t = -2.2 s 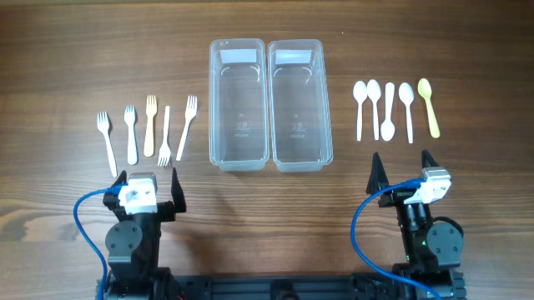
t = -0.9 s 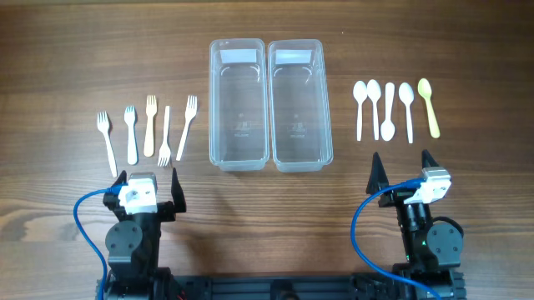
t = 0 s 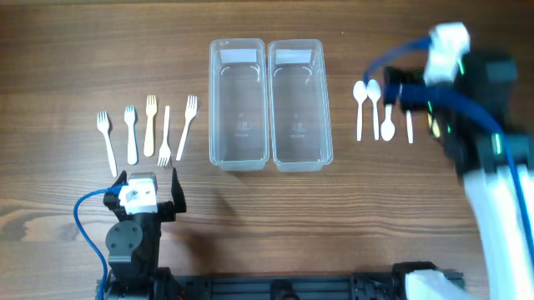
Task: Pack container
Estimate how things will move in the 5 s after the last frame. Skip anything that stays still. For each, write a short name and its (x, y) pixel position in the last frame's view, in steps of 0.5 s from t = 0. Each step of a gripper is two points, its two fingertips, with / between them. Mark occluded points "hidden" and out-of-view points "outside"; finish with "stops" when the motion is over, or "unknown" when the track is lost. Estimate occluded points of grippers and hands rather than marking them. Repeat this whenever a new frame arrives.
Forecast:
white plastic spoon: (360, 108) (360, 108) (360, 108) (360, 108) (360, 108) (360, 108) (361, 108) (367, 80) (319, 85) (294, 104) (289, 113)
robot's right gripper: (385, 68)/(437, 62) (350, 87)/(387, 83) (358, 90)/(375, 90) (355, 114)/(371, 115) (352, 113)/(369, 114) (348, 114)/(362, 114) (360, 115)/(361, 115) (371, 82)/(372, 82) (312, 91)/(313, 91) (292, 115)/(305, 112) (348, 73)/(368, 71)

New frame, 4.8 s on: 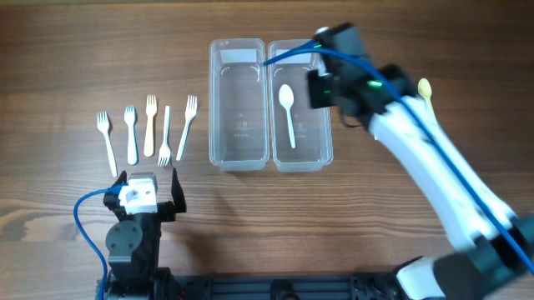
white plastic spoon: (375, 107) (375, 107) (375, 107) (375, 107) (373, 107) (375, 80) (327, 88) (312, 103) (309, 117) stops
robot's right gripper: (316, 82)/(334, 79) (386, 82)/(404, 83) (379, 99)/(390, 99) (372, 106)/(383, 106) (372, 109)/(373, 109) (376, 85)/(377, 85) (321, 86)/(321, 86) (298, 110)/(320, 105) (380, 81)/(408, 81) (383, 103)/(404, 103) (380, 118)/(391, 118)

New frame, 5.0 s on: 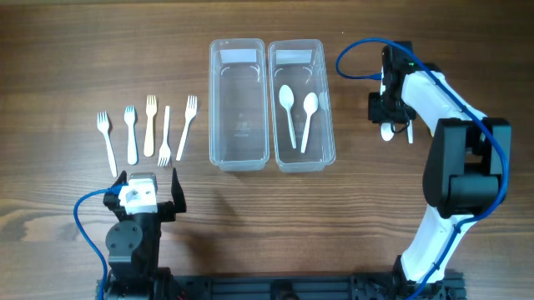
wide-handled white plastic spoon: (388, 113) (387, 114) (364, 120) (364, 121) (364, 121) (364, 122) (363, 125) (372, 91) (326, 93) (308, 105) (299, 118)
robot's right gripper: (380, 118)/(391, 118) (385, 117)/(386, 117) (362, 83)/(363, 83) (353, 88)/(374, 86) (361, 118)/(379, 119) (358, 124)/(369, 125) (362, 126)/(363, 126) (374, 89)/(375, 89) (324, 94)/(326, 94) (294, 106)/(310, 103) (375, 74)/(410, 71)

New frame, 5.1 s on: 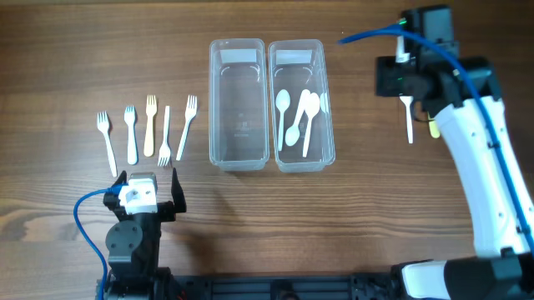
white plastic spoon: (408, 111) (408, 111) (408, 111) (408, 111) (406, 112) (403, 113) (389, 97) (345, 71) (307, 89) (303, 102) (303, 102)
robot's right gripper: (389, 73)/(425, 72) (419, 97)/(449, 99) (402, 108)/(429, 108) (400, 118)/(419, 117) (401, 117)/(416, 117) (404, 117)/(405, 117) (396, 103)/(397, 103) (332, 75)/(333, 75) (296, 96)/(318, 88) (353, 74)/(396, 67) (436, 79)/(479, 81)

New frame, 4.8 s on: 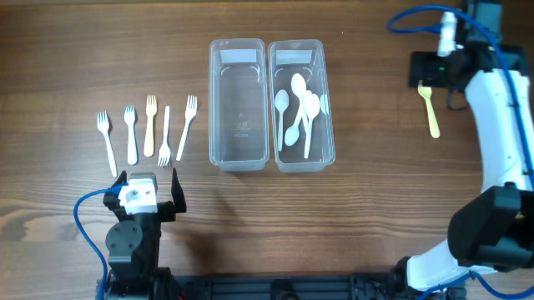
yellow plastic spoon: (429, 107) (429, 107) (429, 107) (427, 107) (372, 93) (317, 78) (307, 94) (300, 103) stops
robot's left gripper: (127, 172)/(173, 170) (127, 172)/(173, 170) (127, 172)/(173, 170) (127, 172)/(173, 170) (127, 172)/(173, 170) (127, 172)/(173, 170) (127, 172)/(173, 170) (127, 172)/(173, 170) (127, 172)/(173, 170) (135, 169)/(181, 171) (148, 157)/(193, 164)
robot's right gripper: (420, 73)/(466, 74) (422, 100)/(459, 102) (413, 109)/(442, 111) (426, 110)/(428, 110) (399, 88)/(401, 88) (313, 78)/(316, 77) (286, 101)/(301, 95) (337, 56)/(370, 51) (409, 51)/(457, 57) stops

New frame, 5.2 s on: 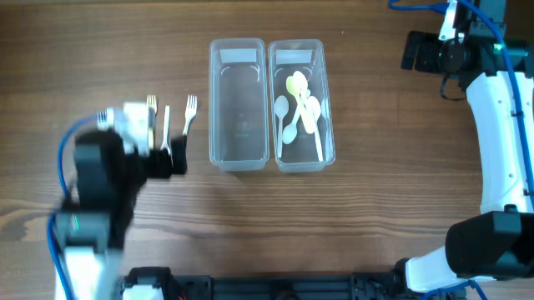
white plastic fork: (165, 138) (165, 138) (165, 138) (165, 138) (165, 138) (165, 138) (165, 138) (165, 138) (167, 140) (190, 128) (220, 112)
robot's left gripper: (137, 134)/(184, 138) (151, 122)/(191, 122) (160, 126)/(199, 126) (162, 121)/(180, 121) (162, 120)/(175, 120) (163, 130)/(177, 130) (159, 129)/(175, 129) (161, 132)/(175, 132) (168, 131)/(169, 131) (150, 89)/(150, 89) (222, 94)/(223, 94)

